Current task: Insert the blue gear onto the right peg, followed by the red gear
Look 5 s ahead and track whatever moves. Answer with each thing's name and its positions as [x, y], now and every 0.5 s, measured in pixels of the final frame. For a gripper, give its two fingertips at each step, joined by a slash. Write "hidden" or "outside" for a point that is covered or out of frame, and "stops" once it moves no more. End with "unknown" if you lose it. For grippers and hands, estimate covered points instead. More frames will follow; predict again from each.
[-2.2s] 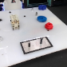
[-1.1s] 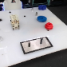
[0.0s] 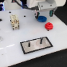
blue gear: [42, 19] [42, 19] [42, 19] [44, 18] [45, 16] [47, 16] [48, 18] [49, 20] [48, 25] [47, 31] [45, 37]
gripper: [34, 19]/[48, 18] [33, 23]/[46, 22] [33, 23]/[47, 22] [36, 23]/[45, 22] [38, 19]/[48, 18] [39, 18]/[50, 17] [41, 18]/[53, 17] [40, 21]/[53, 20] [38, 29]/[53, 28] [36, 39]/[51, 37] [33, 42]/[48, 40]

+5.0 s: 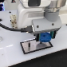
blue gear: [45, 37] [44, 36] [44, 36] [44, 36] [44, 36] [43, 37] [43, 37] [42, 37] stops
gripper: [33, 42]/[48, 40] [32, 41]/[48, 39] [32, 42]/[47, 40] [33, 40]/[49, 38] [31, 42]/[47, 40] [32, 40]/[48, 39] [31, 42]/[46, 41] [30, 42]/[46, 40] [29, 43]/[45, 41] [29, 43]/[45, 41] [30, 40]/[45, 39]

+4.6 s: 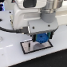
blue gear: [42, 38] [42, 38] [42, 37] [44, 38] [44, 38] [44, 36] [43, 38] [42, 41] [42, 43] stops
gripper: [29, 43]/[45, 41] [30, 41]/[45, 40] [29, 42]/[45, 40] [31, 44]/[47, 42] [31, 43]/[47, 41] [32, 40]/[47, 38] [30, 43]/[46, 41] [30, 47]/[45, 45] [30, 50]/[44, 48] [28, 43]/[49, 41] [29, 32]/[49, 30]

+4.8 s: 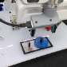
red gear: [49, 26] [49, 26] [49, 26] [49, 26] [49, 26] [50, 26] [53, 24] [55, 20] [53, 20] [51, 23] [49, 29]
gripper: [28, 36]/[49, 34] [32, 29]/[51, 27] [40, 26]/[57, 24] [42, 28]/[57, 26] [40, 32]/[55, 30] [41, 32]/[55, 30] [46, 30]/[53, 29] [49, 24]/[57, 23] [46, 22]/[55, 21] [42, 24]/[52, 23] [40, 33]/[51, 32]

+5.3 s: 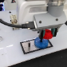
red gear: [48, 34] [45, 38] [45, 38] [46, 36] [45, 37] [45, 37] [45, 37] [45, 37] [45, 36] [45, 35] [44, 36]
gripper: [38, 38]/[49, 37] [35, 43]/[46, 41] [35, 43]/[46, 42] [36, 41]/[47, 39] [35, 42]/[46, 40] [35, 42]/[45, 41] [35, 42]/[45, 41] [35, 42]/[46, 41] [35, 43]/[46, 41] [35, 39]/[46, 38] [34, 42]/[45, 40]

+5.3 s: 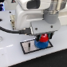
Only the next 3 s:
red gear: [44, 38] [44, 37] [44, 37] [43, 38] [43, 39] [42, 41] [41, 41]
gripper: [33, 42]/[44, 41] [34, 42]/[45, 40] [33, 41]/[44, 40] [33, 43]/[44, 41] [32, 43]/[43, 42] [32, 47]/[43, 46] [27, 48]/[47, 45]

